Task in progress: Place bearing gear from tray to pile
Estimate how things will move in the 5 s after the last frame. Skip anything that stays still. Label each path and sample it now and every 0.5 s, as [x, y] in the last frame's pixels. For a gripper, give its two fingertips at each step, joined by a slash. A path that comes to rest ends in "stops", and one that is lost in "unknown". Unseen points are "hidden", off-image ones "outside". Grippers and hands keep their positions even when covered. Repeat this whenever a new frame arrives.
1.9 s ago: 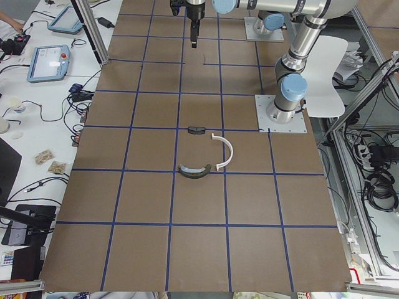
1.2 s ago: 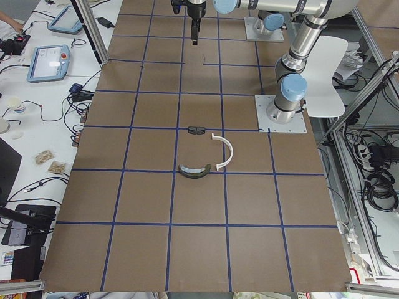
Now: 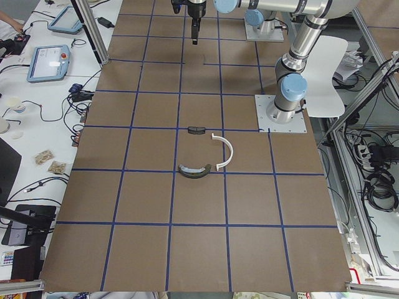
robot's right gripper: outside outside outside outside outside outside outside outside outside outside [180, 11]/[182, 10]

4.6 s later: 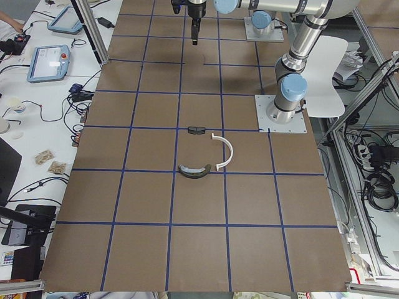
small black bearing gear: hidden hidden [178, 50] [178, 53] [178, 60] stops
robot's left gripper: [195, 45]/[197, 33] [195, 45]/[197, 33] [195, 45]/[197, 33] [195, 46]/[197, 34] [195, 46]/[197, 33] [195, 45]/[197, 33] [194, 40]/[196, 27] [183, 43]/[186, 31] [177, 51]/[179, 40] [175, 56]/[177, 45] [177, 61]/[178, 52]
robot's right gripper: outside [180, 14]/[181, 13] [177, 43]/[179, 41] [179, 57]/[182, 55] [174, 51]/[182, 46] [175, 16]/[180, 9] outside outside outside outside outside

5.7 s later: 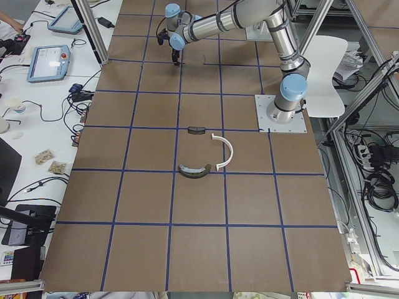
small black bearing gear: [178, 63] [178, 63] [175, 70] [170, 80] [166, 93] [176, 121] [181, 138] [182, 144] [182, 148] stops
small black bearing gear: hidden hidden hidden hidden [186, 10] [180, 32] [178, 48] [180, 56] [181, 62] hidden hidden
robot's left gripper: [176, 65]/[178, 58] [176, 65]/[177, 59] [176, 64]/[177, 63] [169, 73]/[169, 71] [164, 95]/[165, 93] [173, 127]/[173, 124] [182, 139]/[183, 137] [184, 143]/[186, 139] [179, 142]/[184, 129] [166, 112]/[172, 100] [162, 75]/[166, 64]
robot's right gripper: outside outside outside outside [186, 11]/[188, 10] [180, 37]/[182, 35] [178, 52]/[181, 51] [181, 61]/[183, 59] [179, 62]/[185, 57] [172, 40]/[180, 32] [174, 11]/[179, 2]

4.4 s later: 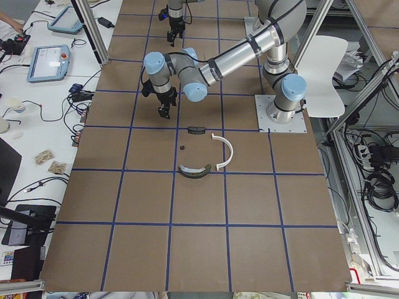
small black bearing gear: hidden hidden [181, 62] [181, 62] [181, 62] [181, 62] [178, 63] [178, 85] [178, 109] [178, 129] [178, 141]
robot's left gripper: [169, 117]/[174, 106] [161, 79]/[166, 68] [168, 62]/[170, 51] [176, 64]/[177, 54] [180, 67]/[181, 58] [179, 66]/[180, 62] [178, 65]/[178, 63] [171, 76]/[172, 74] [174, 100]/[175, 97] [177, 135]/[179, 131] [177, 143]/[178, 139]
robot's right gripper: [173, 45]/[181, 38] [173, 14]/[178, 6] outside outside stops

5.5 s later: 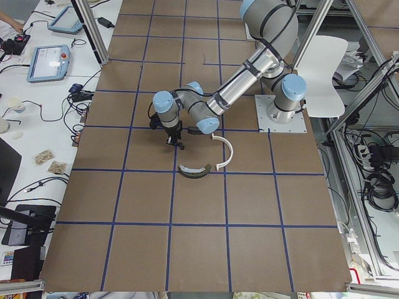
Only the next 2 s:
robot's left gripper: [178, 144]/[180, 140] [172, 142]/[176, 134] [154, 108]/[161, 97] [165, 63]/[170, 51] [180, 42]/[185, 32]

